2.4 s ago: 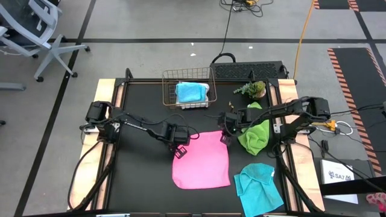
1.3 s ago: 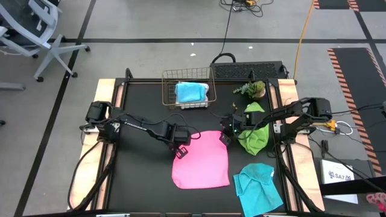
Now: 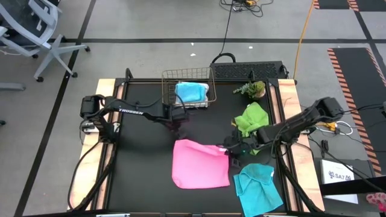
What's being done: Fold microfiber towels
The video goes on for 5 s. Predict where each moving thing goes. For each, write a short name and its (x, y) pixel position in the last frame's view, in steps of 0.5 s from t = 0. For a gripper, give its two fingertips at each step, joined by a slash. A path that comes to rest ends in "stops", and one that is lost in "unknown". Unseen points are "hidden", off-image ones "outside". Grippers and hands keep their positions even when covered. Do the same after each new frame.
left gripper: (177, 140)/(179, 139) (179, 142)/(181, 141) (180, 144)/(183, 142) (180, 145)/(186, 143) (178, 153)/(185, 149) (175, 161)/(180, 154) (172, 167)/(175, 157) (171, 174)/(174, 164) (170, 174)/(174, 165) (172, 172)/(176, 163) (173, 169)/(176, 163)
right gripper: (226, 152)/(226, 149) (227, 155)/(227, 152) (229, 159)/(228, 156) stops

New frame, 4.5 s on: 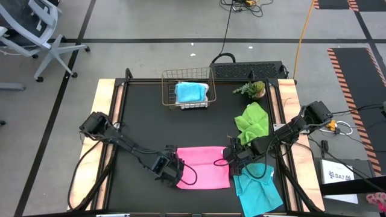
left gripper: (172, 172)/(176, 163) (173, 169)/(176, 163) (174, 166)/(176, 164) (175, 164)/(176, 163) (174, 163)/(175, 161) (173, 164)/(174, 162) (172, 174)/(173, 172) (172, 181)/(173, 179) (173, 181)/(175, 177) (177, 174)/(180, 167) (178, 171)/(180, 165)
right gripper: (229, 161)/(228, 159) (229, 161)/(228, 159) (229, 161)/(228, 159) (229, 160)/(228, 158) (228, 159)/(228, 156) (228, 160)/(227, 157) (230, 172)/(229, 169) (231, 179)/(230, 177) (231, 180)/(230, 175) (230, 170)/(228, 164) (230, 166)/(229, 162)

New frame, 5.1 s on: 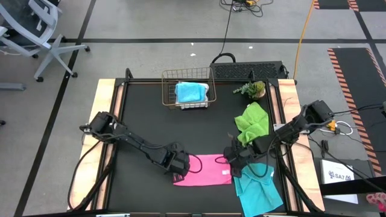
pink microfiber towel: (203, 170) (201, 158) (199, 154) (198, 153) (198, 153) (198, 153) (198, 153) (198, 153) (198, 153) (202, 152) (206, 151)
left gripper: (178, 171)/(180, 165) (178, 159)/(180, 154) (176, 155)/(179, 149) (175, 153)/(178, 146) (175, 151)/(178, 144) (175, 148)/(177, 142) (174, 145)/(176, 140) (174, 145)/(176, 140) (174, 145)/(176, 140) (176, 145)/(178, 141) (179, 145)/(180, 142)
right gripper: (230, 165)/(229, 161) (227, 153)/(226, 149) (227, 149)/(225, 145) (228, 148)/(226, 141) (228, 146)/(226, 138) (227, 145)/(227, 137) (226, 143)/(226, 136) (225, 143)/(225, 137) (223, 142)/(224, 139) (226, 141)/(226, 139) (228, 140)/(229, 137)

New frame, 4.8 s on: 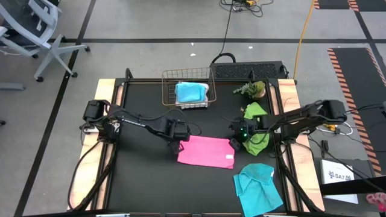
pink microfiber towel: (206, 151) (206, 149) (198, 148) (195, 148) (192, 149) (189, 149) (189, 148) (189, 148) (188, 147) stops
right gripper: (230, 141)/(231, 139) (225, 138)/(226, 136) (207, 135)/(208, 133) (198, 137)/(199, 134) (189, 138)/(190, 136) (183, 141)/(183, 138) (190, 144)/(190, 140) (197, 148)/(196, 141) (202, 151)/(201, 143) stops

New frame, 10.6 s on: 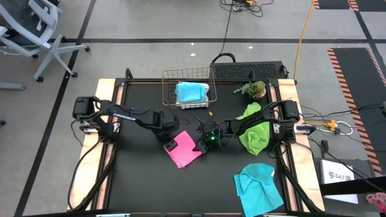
pink microfiber towel: (183, 149) (183, 149) (182, 150) (182, 149) (185, 144) (189, 118) (188, 92) (188, 85) (190, 88) (190, 91) (192, 93)
left gripper: (166, 145)/(173, 140) (166, 144)/(172, 140) (166, 144)/(171, 141) (169, 143)/(171, 141) (177, 138)/(178, 136) (180, 117)/(182, 115) (178, 94)/(180, 92) (178, 86)/(179, 85) (179, 89)/(181, 87) (180, 91)/(182, 89) (182, 92)/(187, 88)
right gripper: (194, 150)/(194, 147) (194, 150)/(194, 148) (194, 151)/(194, 148) (193, 150)/(193, 147) (190, 143)/(189, 141) (193, 122)/(192, 119) (194, 99)/(194, 97) (195, 91)/(195, 89) (197, 94)/(197, 91) (201, 98)/(200, 94) (202, 99)/(201, 94)

